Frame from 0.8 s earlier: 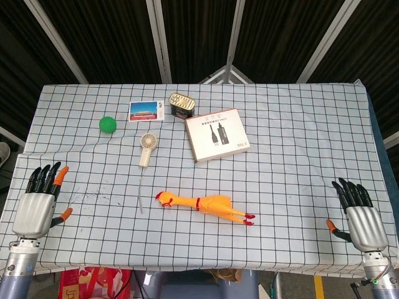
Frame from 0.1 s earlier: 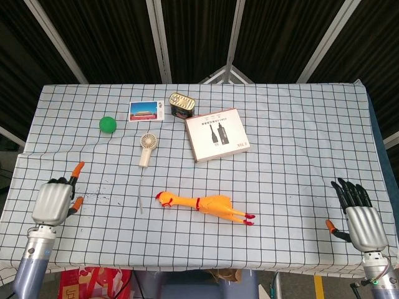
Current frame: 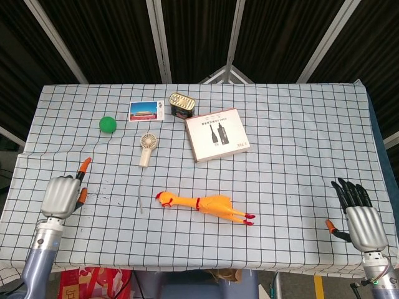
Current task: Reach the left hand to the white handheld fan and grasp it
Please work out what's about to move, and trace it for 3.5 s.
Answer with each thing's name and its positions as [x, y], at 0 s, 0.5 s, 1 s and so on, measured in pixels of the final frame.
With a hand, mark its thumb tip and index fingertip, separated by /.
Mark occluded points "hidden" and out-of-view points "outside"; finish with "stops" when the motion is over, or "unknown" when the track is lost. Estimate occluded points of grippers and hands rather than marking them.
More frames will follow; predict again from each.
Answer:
left robot hand: [85, 189]/[90, 158] [126, 174]/[132, 150] [135, 171]/[141, 147] [139, 170]/[145, 148] [139, 172]/[145, 148] [138, 173]/[145, 148] [133, 171]/[138, 140] [128, 168]/[132, 133]

